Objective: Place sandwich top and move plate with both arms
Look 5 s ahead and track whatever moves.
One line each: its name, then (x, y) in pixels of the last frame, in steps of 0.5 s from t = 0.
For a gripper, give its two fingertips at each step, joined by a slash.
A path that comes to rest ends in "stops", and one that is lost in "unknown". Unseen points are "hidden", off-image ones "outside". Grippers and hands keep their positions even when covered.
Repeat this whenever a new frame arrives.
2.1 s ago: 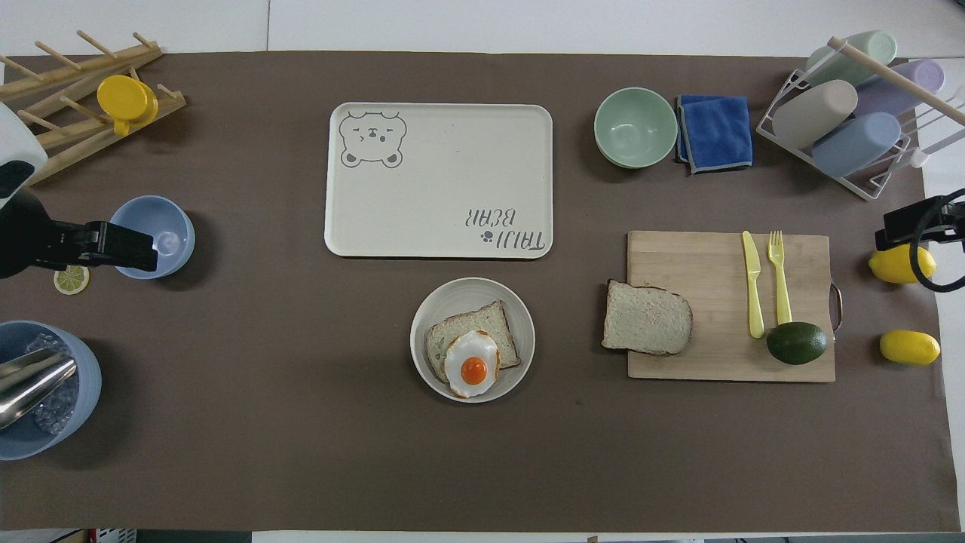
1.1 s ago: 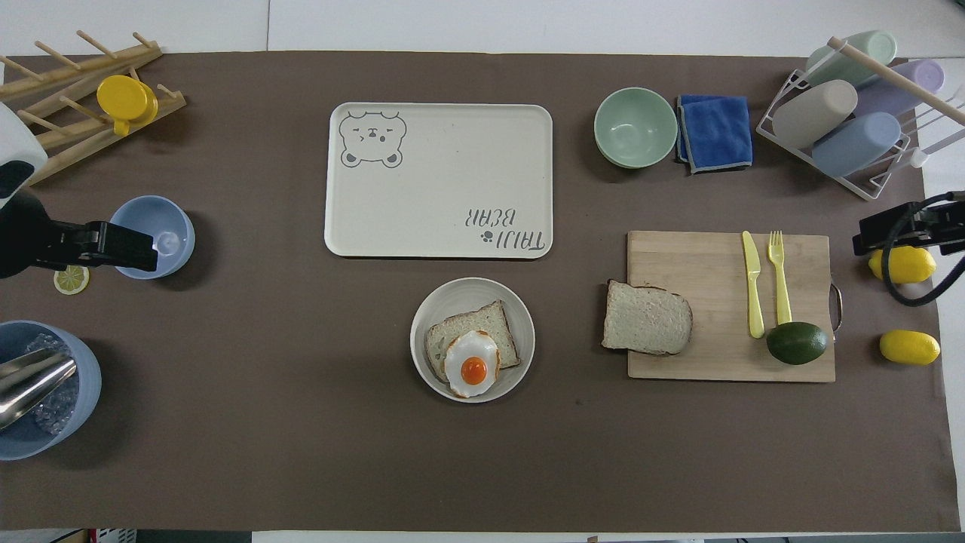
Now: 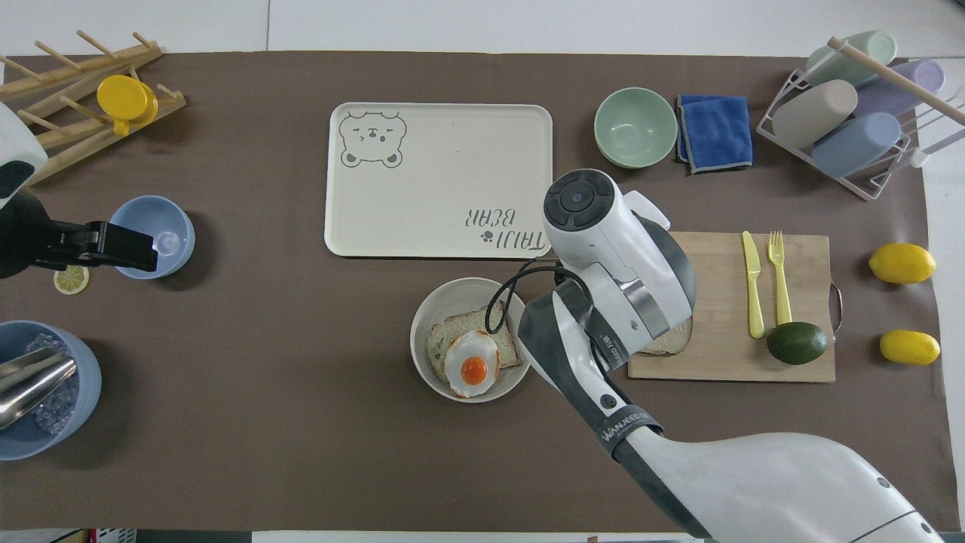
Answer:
plain bread slice: (647, 318) (647, 318) hidden hidden hidden hidden (478, 330) (477, 335) stops
robot's left gripper: (147, 259)/(62, 259) (147, 259)/(61, 259) (145, 258)/(59, 260) (146, 259)/(61, 260) (147, 259)/(62, 260) (145, 258)/(59, 260) (145, 260)/(61, 263) (134, 260)/(51, 264) (128, 258)/(45, 263) (132, 259)/(50, 264) (189, 280)/(114, 281)
robot's right gripper: (641, 291)/(584, 288) (641, 309)/(591, 306) (639, 315)/(600, 313) (636, 317)/(607, 315) (625, 318)/(618, 318) (562, 305)/(557, 306) (472, 333)/(467, 333) (462, 336)/(458, 336) (457, 348)/(439, 346) (507, 318)/(444, 312) (694, 271)/(618, 264)

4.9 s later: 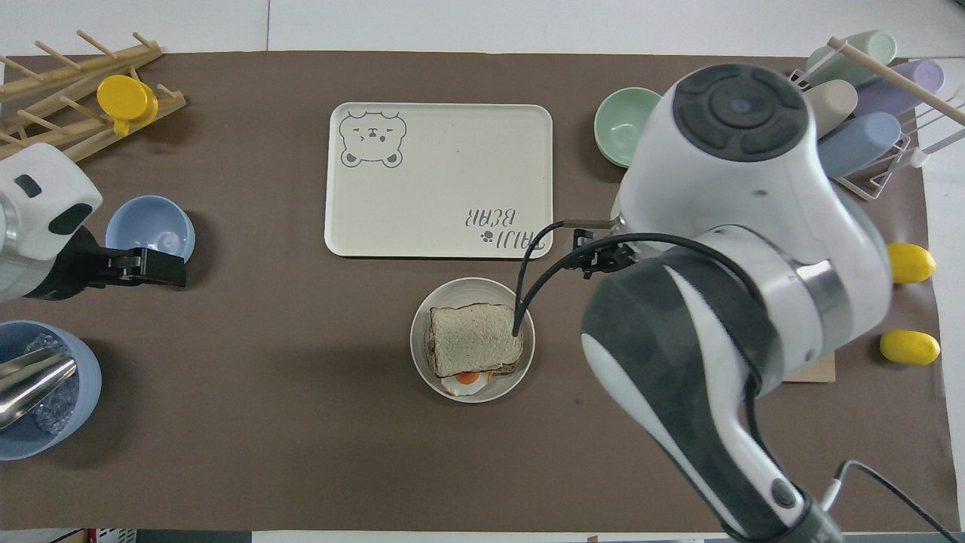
plain bread slice: (475, 338) (475, 338) (475, 338) (475, 338) (475, 338) (475, 338) (474, 331) (472, 316) (448, 248) (433, 162) (435, 141)
round white plate: (472, 339) (472, 339) (472, 339) (472, 339) (472, 339) (472, 339) (470, 334) (467, 319) (444, 253) (431, 169) (433, 148)
bread slice with fried egg: (472, 347) (472, 347) (472, 347) (472, 347) (472, 347) (472, 347) (471, 341) (468, 328) (446, 262) (434, 178) (436, 155)
robot's left gripper: (176, 275)/(100, 277) (288, 311)/(222, 303) (383, 317)/(324, 318) (404, 324)/(357, 329) (416, 331)/(379, 336) (420, 331)/(397, 335) (414, 332)/(411, 333) (413, 324)/(410, 325) (377, 254)/(374, 255) (362, 171)/(360, 172) (377, 154)/(375, 155)
robot's right gripper: (666, 276)/(591, 270) (853, 239)/(773, 229) (887, 248)/(804, 240) (915, 251)/(833, 248) (920, 251)/(838, 247) (958, 253)/(874, 248) stops

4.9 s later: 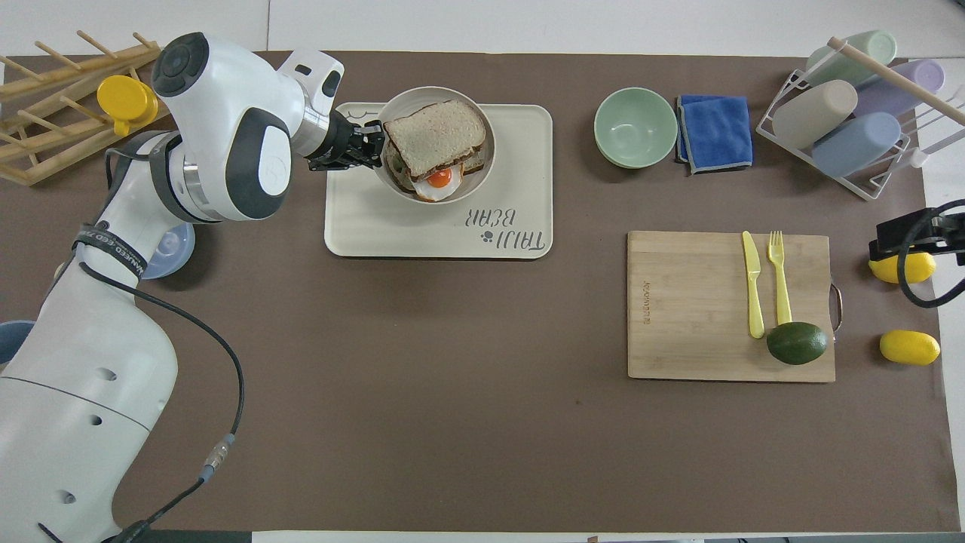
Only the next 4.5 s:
plain bread slice: (434, 137) (436, 150) stops
round white plate: (433, 145) (435, 157) (436, 164) stops
bread slice with fried egg: (436, 152) (437, 164) (437, 170) stops
robot's left gripper: (375, 157)/(373, 158) (381, 171)/(379, 172) (382, 174)/(371, 178) (388, 163)/(341, 177) (323, 159)/(266, 169) (238, 160)/(172, 173) (169, 181)/(91, 195) (149, 241)/(66, 255) (161, 247)/(78, 258) (155, 254)/(71, 264)

